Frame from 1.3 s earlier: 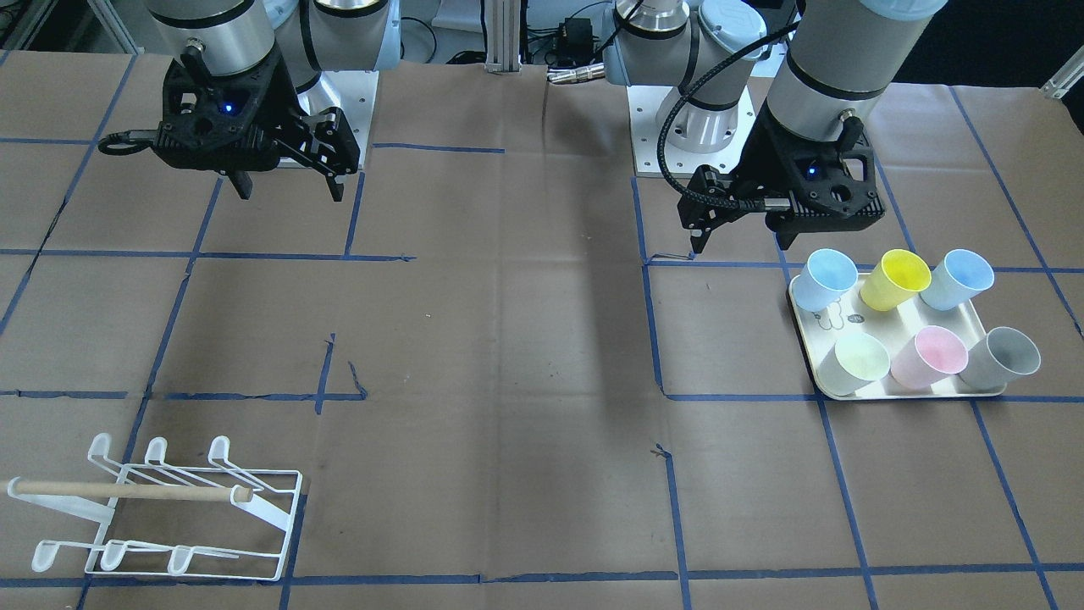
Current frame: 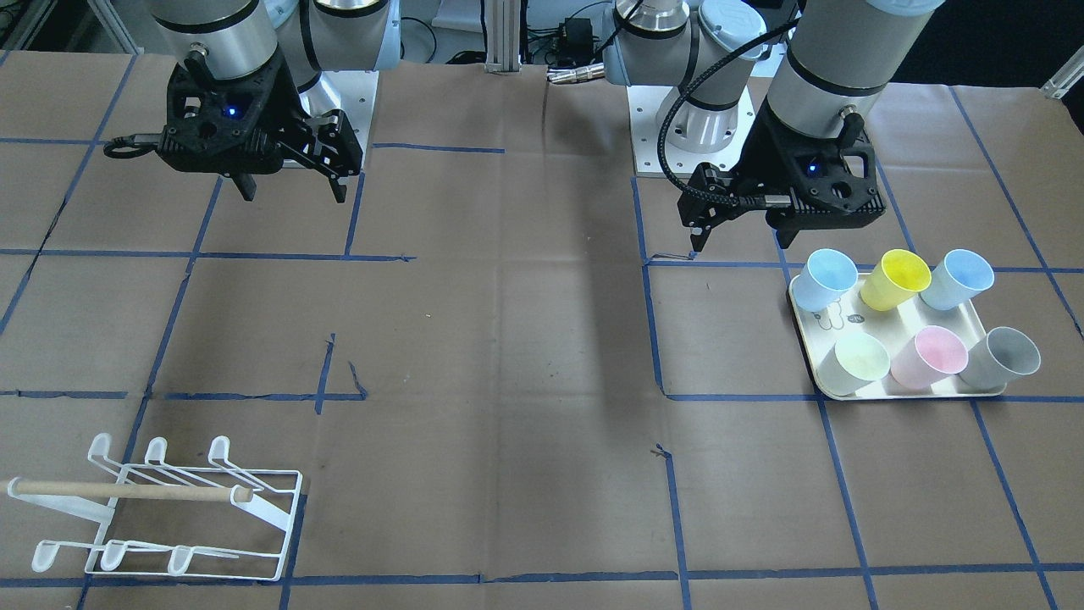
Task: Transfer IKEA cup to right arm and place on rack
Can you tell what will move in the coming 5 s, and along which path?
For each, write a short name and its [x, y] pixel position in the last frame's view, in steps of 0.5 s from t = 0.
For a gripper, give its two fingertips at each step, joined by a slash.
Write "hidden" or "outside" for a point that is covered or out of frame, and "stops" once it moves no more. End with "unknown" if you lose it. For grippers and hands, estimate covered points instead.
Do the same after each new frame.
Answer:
pale white cup: [854, 363] [854, 363] [854, 363] [854, 363] [854, 363] [854, 363] [854, 363] [861, 356] [877, 342] [894, 327] [853, 348]
robot's left gripper: [778, 244]/[700, 247] [828, 252]/[748, 252] [973, 251]/[896, 247] [949, 267]/[881, 264] [911, 309]/[847, 307] [880, 347]/[819, 344] [869, 359]/[809, 357] [863, 361]/[817, 359] [838, 356]/[836, 356] [869, 321]/[867, 321] [896, 295]/[894, 295]
robot's right gripper: [339, 196]/[257, 195] [339, 197]/[257, 196] [338, 193]/[255, 191] [341, 195]/[259, 193] [342, 195]/[260, 193] [343, 197]/[261, 195] [344, 196]/[262, 195] [369, 226]/[290, 230] [417, 268]/[346, 282] [445, 266]/[389, 286] [443, 237]/[418, 261]

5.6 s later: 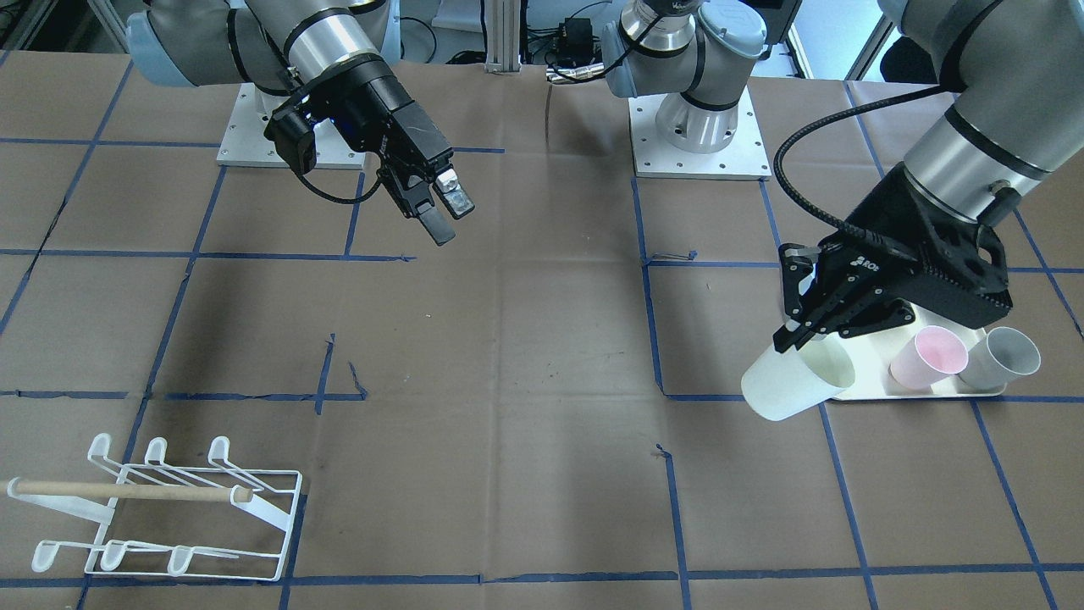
pale white cup: [796, 378] [723, 355] [650, 332] [584, 308] [559, 279] [548, 268] [542, 264] [540, 263] [541, 262] [541, 262] [532, 273]
robot's left gripper: [784, 345]/[783, 344] [704, 362]/[702, 360] [621, 303]/[619, 302] [576, 261]/[575, 260] [557, 236]/[557, 234] [554, 233]/[553, 231] [543, 227]/[542, 225] [542, 227]/[541, 225] [542, 227]/[541, 225] [545, 229]/[542, 223] [578, 256]/[544, 202]
robot's right gripper: [463, 216]/[448, 240] [460, 217]/[454, 237] [454, 209]/[450, 232] [449, 243]/[447, 256] [452, 254]/[458, 261] [477, 257]/[482, 263] [507, 274]/[512, 277] [514, 286]/[517, 288] [526, 289]/[527, 290] stops

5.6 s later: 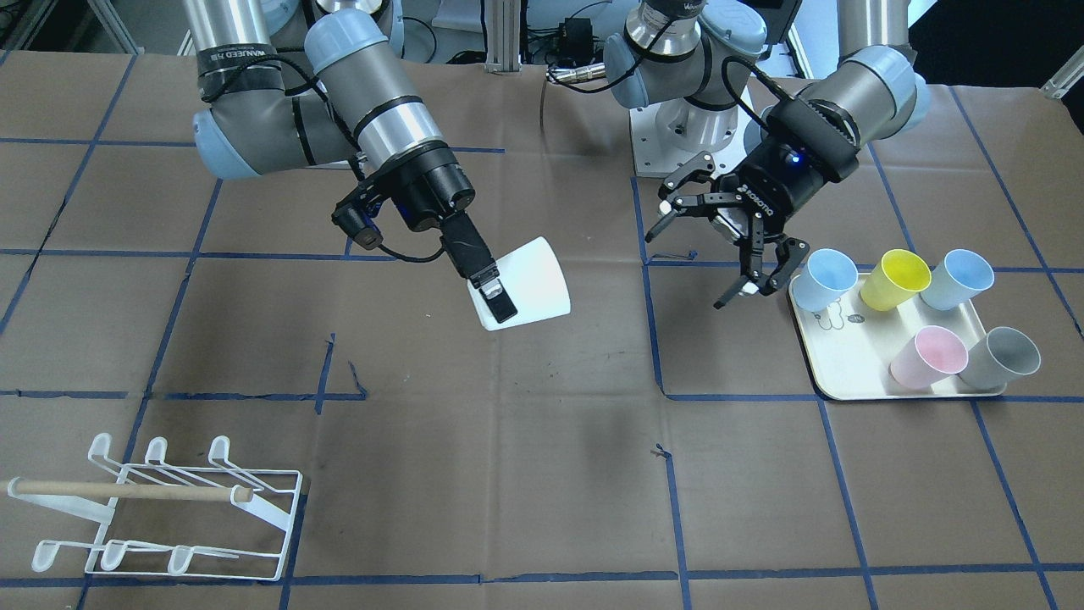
pale white cup: [522, 285] [382, 373] [259, 452] [177, 512] [95, 571] [122, 566] [148, 562] [174, 558] [194, 563] stops
robot's left gripper: [709, 303]/[646, 242] [817, 378]/[742, 339] [821, 378]/[741, 370] [811, 262]/[734, 269] [812, 222]/[735, 227] [855, 199]/[783, 198] [881, 193]/[815, 188] [856, 234]/[795, 229] [848, 253]/[792, 249] [839, 271]/[786, 267] [836, 274]/[786, 270]
robot's right gripper: [509, 315]/[507, 317] [389, 386]/[379, 393] [237, 479]/[203, 480] [126, 548]/[64, 542] [102, 607]/[33, 597] outside/[78, 605] [175, 599]/[113, 591] [186, 591]/[124, 583] [195, 585]/[109, 574] [169, 571]/[74, 562] [185, 504]/[72, 504]

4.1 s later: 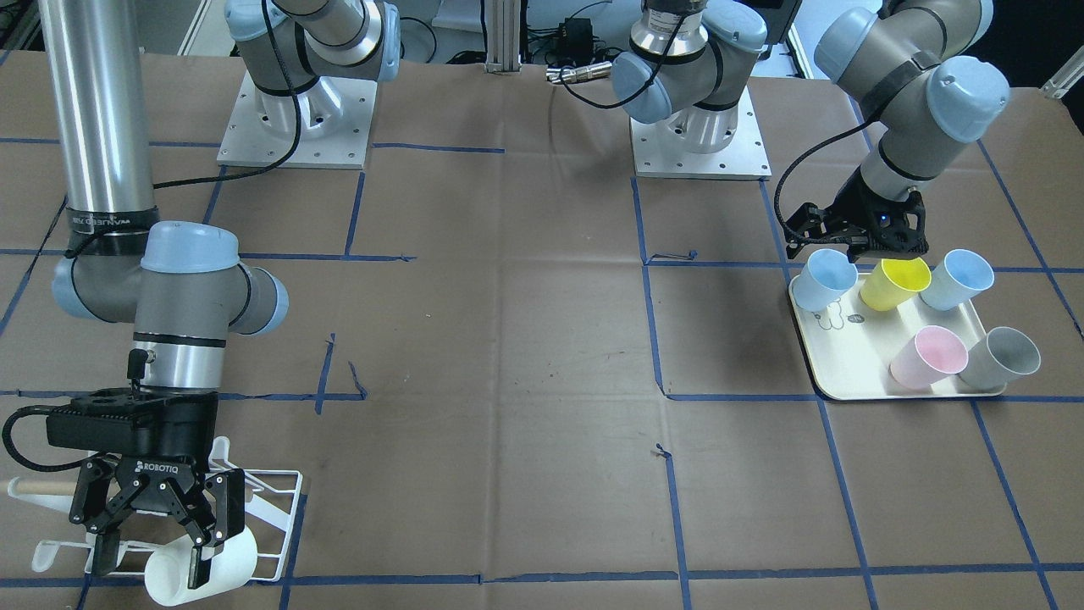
light blue cup: [823, 280] [823, 280] [823, 280] [849, 282] [885, 286] [870, 315] [786, 377] [720, 374] [662, 345] [603, 316] [570, 305]
robot's left gripper: [846, 258]/[790, 255] [837, 273]/[785, 269] [836, 273]/[791, 270] [822, 272]/[819, 272] [862, 269]/[861, 268] [867, 285]/[865, 284] [770, 339]/[769, 337] [696, 360]/[694, 358] [634, 328]/[633, 326] [592, 283]/[591, 282] [542, 271]/[541, 269]
robot's right gripper: [192, 584]/[105, 574] [162, 558]/[62, 551] [195, 474]/[81, 478] [287, 369]/[193, 391] [376, 303]/[323, 336] [391, 266]/[381, 297] [407, 264]/[414, 289] [402, 269]/[411, 292] [403, 276]/[411, 295] [407, 277]/[419, 292] [423, 279]/[439, 288]

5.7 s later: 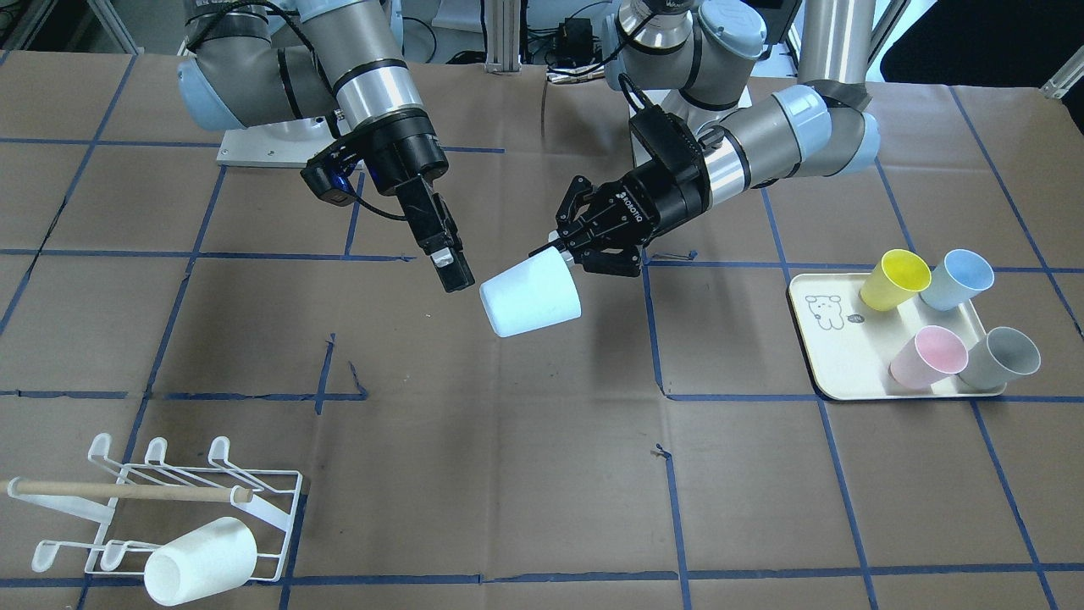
light blue cup: [530, 295] [530, 295] [530, 295] [530, 295] [531, 294] [533, 292] [503, 306] [450, 331] [396, 355] [279, 390] [136, 428]
robot's left gripper: [532, 265]/[532, 264] [532, 264]/[531, 262] [532, 264]/[531, 263] [532, 264]/[531, 262] [533, 264]/[532, 262] [533, 264]/[531, 261] [552, 279]/[528, 239] [669, 320]/[613, 257] [780, 380]/[706, 325] [830, 428]/[748, 405] [792, 320]/[713, 322]
robot's right gripper: [456, 288]/[466, 286] [480, 285]/[485, 282] [499, 294]/[501, 289] [515, 310]/[513, 302] [517, 314]/[515, 306] [520, 318]/[518, 310] [520, 317]/[518, 310] [511, 325]/[510, 319] [414, 372]/[407, 371] [274, 410]/[246, 414] [82, 445]/[27, 446]

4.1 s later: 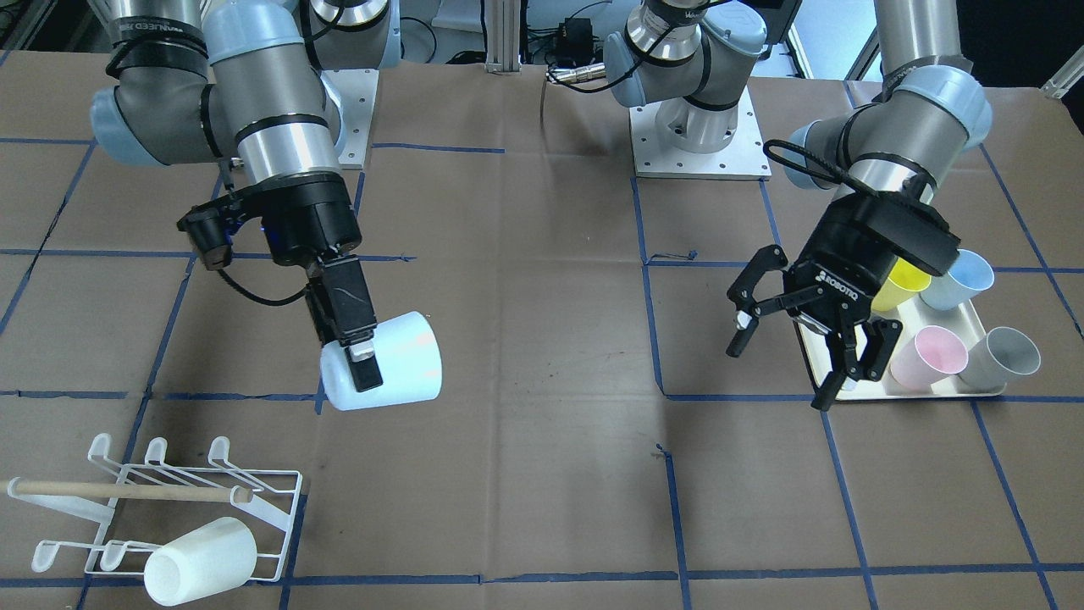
light blue cup: [381, 363] [238, 401] [95, 439] [11, 481] [6, 527] [3, 566] [14, 565] [31, 563] [56, 561] [68, 562] [76, 563]
robot's left gripper: [809, 405]/[731, 356] [819, 409]/[738, 395] [786, 287]/[706, 291] [787, 251]/[707, 253] stops
robot's right gripper: [374, 385]/[362, 386] [225, 419]/[190, 424] [31, 454]/outside outside outside outside outside [14, 587]/outside [23, 582]/outside [28, 578]/outside [13, 567]/outside

